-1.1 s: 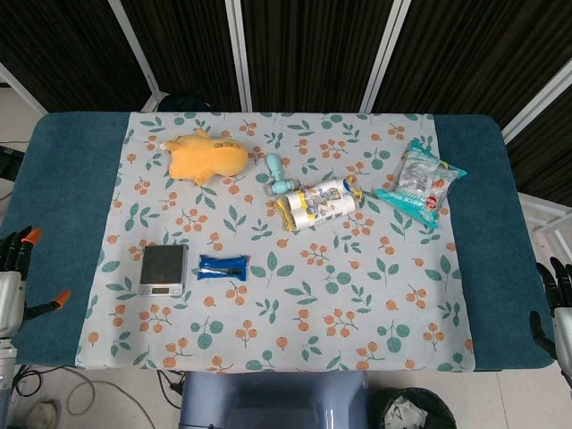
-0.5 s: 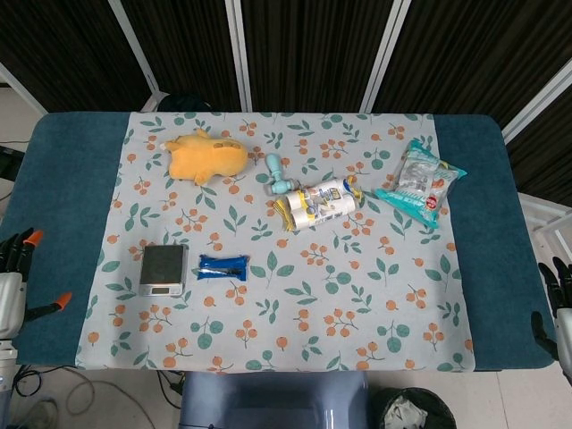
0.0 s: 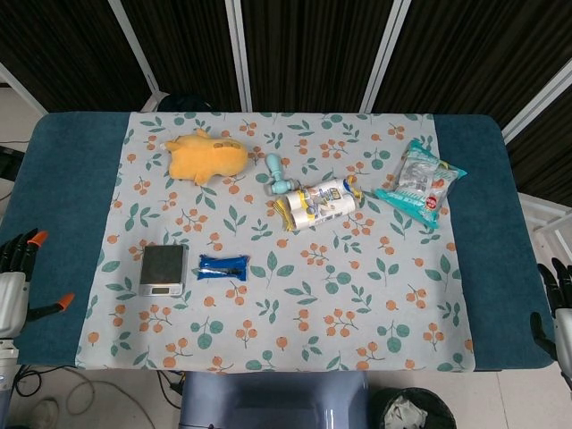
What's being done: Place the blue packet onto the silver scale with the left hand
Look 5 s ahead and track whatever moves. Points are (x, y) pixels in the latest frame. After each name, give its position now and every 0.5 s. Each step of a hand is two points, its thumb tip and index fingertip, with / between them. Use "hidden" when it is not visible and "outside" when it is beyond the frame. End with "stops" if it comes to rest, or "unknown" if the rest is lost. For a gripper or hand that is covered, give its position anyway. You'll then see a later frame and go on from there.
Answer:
blue packet: (222, 267) (222, 267) (222, 267) (222, 267) (222, 267) (222, 267) (208, 257) (168, 254) (153, 260) (158, 263) (158, 264)
left hand: (71, 295)/(46, 233) (115, 282)/(114, 217) (176, 282)/(193, 227) (208, 285)/(228, 235) (216, 286)/(235, 244) (221, 281)/(237, 250) (208, 270)/(221, 242) (168, 267)/(180, 239) (152, 272)/(165, 243) (153, 275)/(170, 238) (146, 279)/(169, 229)

